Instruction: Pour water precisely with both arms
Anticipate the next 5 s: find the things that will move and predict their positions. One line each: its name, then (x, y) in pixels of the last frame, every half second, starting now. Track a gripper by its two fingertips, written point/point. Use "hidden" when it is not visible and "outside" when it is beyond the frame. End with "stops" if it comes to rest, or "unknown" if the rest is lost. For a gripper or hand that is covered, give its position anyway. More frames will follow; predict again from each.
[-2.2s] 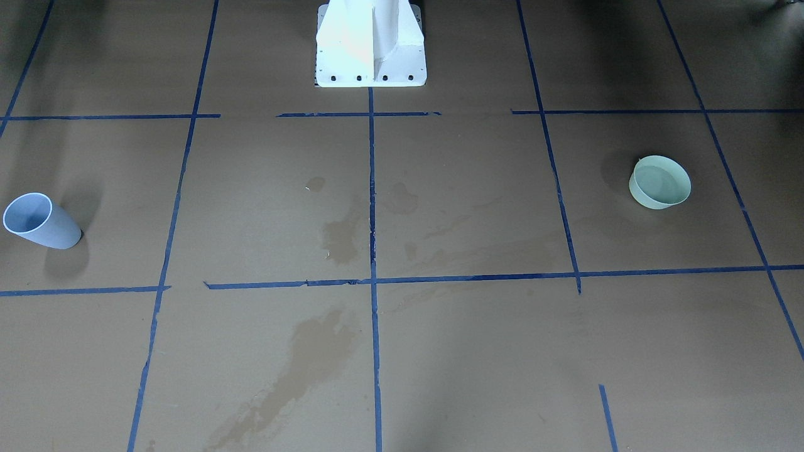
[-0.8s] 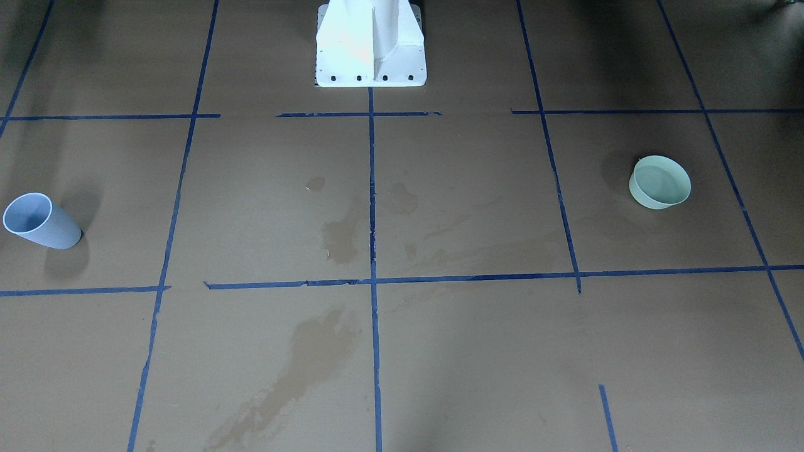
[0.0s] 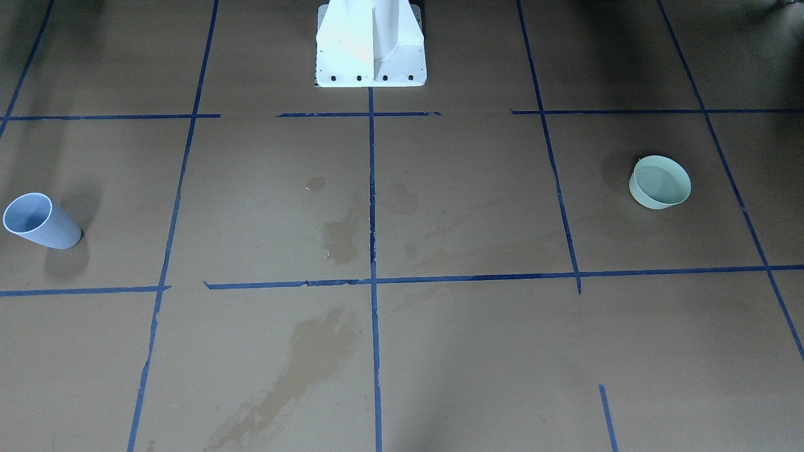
pale green bowl: (660, 182) (660, 182) (660, 182) (660, 182) (650, 183) (639, 184) (553, 185) (471, 186) (428, 188) (401, 191) (389, 195)
robot's left gripper: outside/(792, 140) (761, 164)/(721, 165) (716, 177)/(679, 178) (703, 179)/(670, 180) (679, 183)/(678, 183) (644, 189)/(643, 189) (570, 194)/(569, 194) (489, 189)/(488, 188) (436, 189)/(435, 189) (408, 193)/(407, 193) (405, 197)/(404, 197)

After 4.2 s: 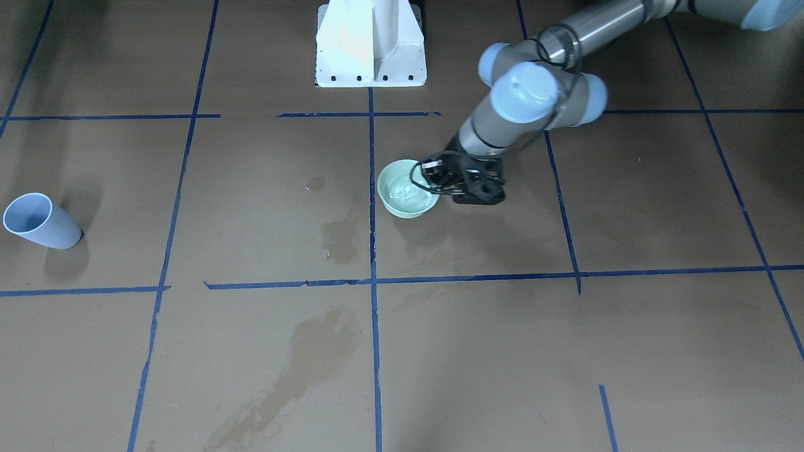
pale green bowl: (407, 188) (395, 193) (384, 197) (376, 200) stops
robot's left gripper: (418, 190)/(416, 190) (405, 195)/(404, 195) (405, 197)/(403, 197) (408, 195)/(398, 195) (441, 186)/(401, 183) (503, 178)/(462, 175) (564, 175)/(524, 176) (634, 171)/(591, 170) (661, 167)/(617, 167) (669, 166)/(624, 166) (670, 166)/(626, 166)
robot's right gripper: outside outside outside outside outside (9, 141)/outside (64, 157)/(16, 168) (91, 169)/(43, 174) (104, 169)/(57, 171) (83, 170)/(35, 173) (74, 178)/(27, 180)

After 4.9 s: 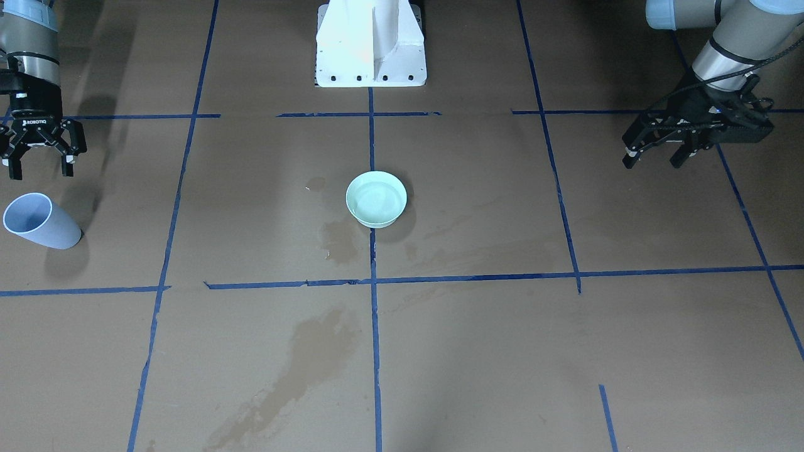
light blue cup: (43, 221) (43, 221) (43, 221) (43, 221) (43, 221) (43, 221) (42, 222) (62, 221) (97, 218) (152, 211) (223, 198)
robot's right gripper: (74, 176)/(27, 179) (73, 188)/(25, 189) (75, 201)/(26, 202) (73, 211)/(23, 211) (75, 217)/(25, 218) (75, 222)/(25, 222) (76, 227)/(27, 227) (87, 235)/(44, 237) (120, 229)/(72, 234) (194, 220)/(148, 228) (279, 208)/(237, 216)

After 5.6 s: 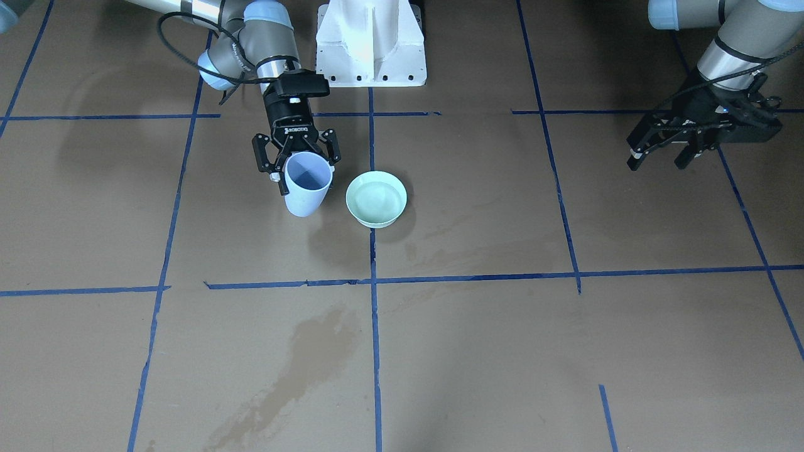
light blue cup: (306, 183) (317, 183) (324, 183) (325, 183) (325, 182) (326, 182) (327, 183) (328, 183) stops
robot's right gripper: (328, 192)/(290, 198) (337, 192)/(305, 193) (341, 194)/(316, 191) (338, 195)/(320, 190) (339, 194)/(326, 189) (338, 194)/(333, 189) (335, 194)/(338, 189) (333, 193)/(342, 189) (332, 193)/(343, 188) (338, 193)/(338, 188) (348, 191)/(328, 189)

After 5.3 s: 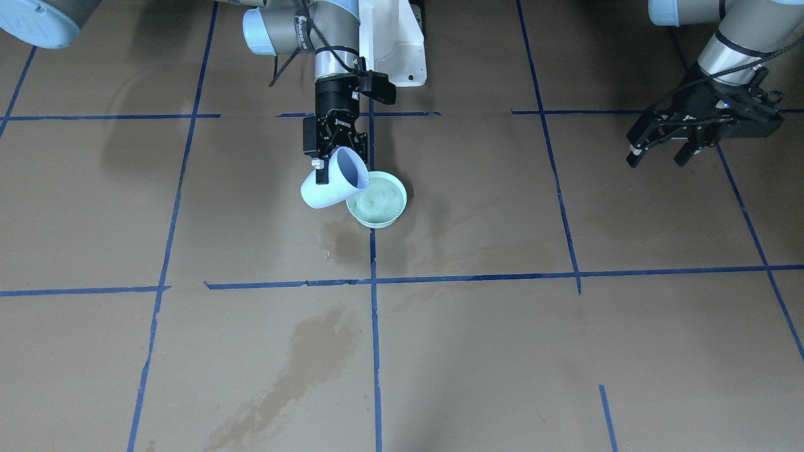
light blue cup: (334, 178) (279, 188) (223, 197) (161, 197) (98, 197) (35, 197) (34, 197) (38, 197) (42, 196) (45, 196) (49, 196)
robot's right gripper: (353, 190)/(323, 188) (340, 191)/(299, 195) (258, 206)/(215, 211) (152, 203)/(107, 204) (84, 200)/(39, 199) (61, 206)/(19, 205) (61, 208)/(19, 207) (68, 207)/(27, 206) (74, 205)/(31, 205) (76, 202)/(27, 202) (71, 192)/(19, 192)

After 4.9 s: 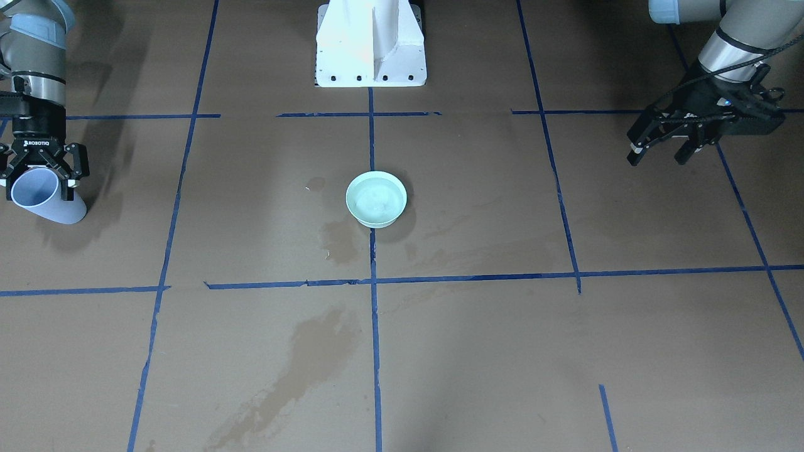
pale green bowl: (376, 200) (376, 200) (376, 200) (376, 200) (376, 200) (376, 200) (376, 200) (376, 200) (375, 199) (378, 197) (400, 195)
robot's left gripper: (675, 162)/(631, 163) (669, 164)/(625, 166) (597, 164)/(554, 167) (511, 161)/(469, 164) (462, 178)/(421, 185) (435, 179)/(405, 185) (422, 187)/(394, 193) (417, 191)/(392, 196) (406, 191)/(397, 193) (402, 193)/(401, 193) (427, 191)/(425, 191)
robot's right gripper: (73, 195)/(21, 195) (68, 182)/(13, 183) (52, 188)/outside outside outside outside outside outside outside outside outside

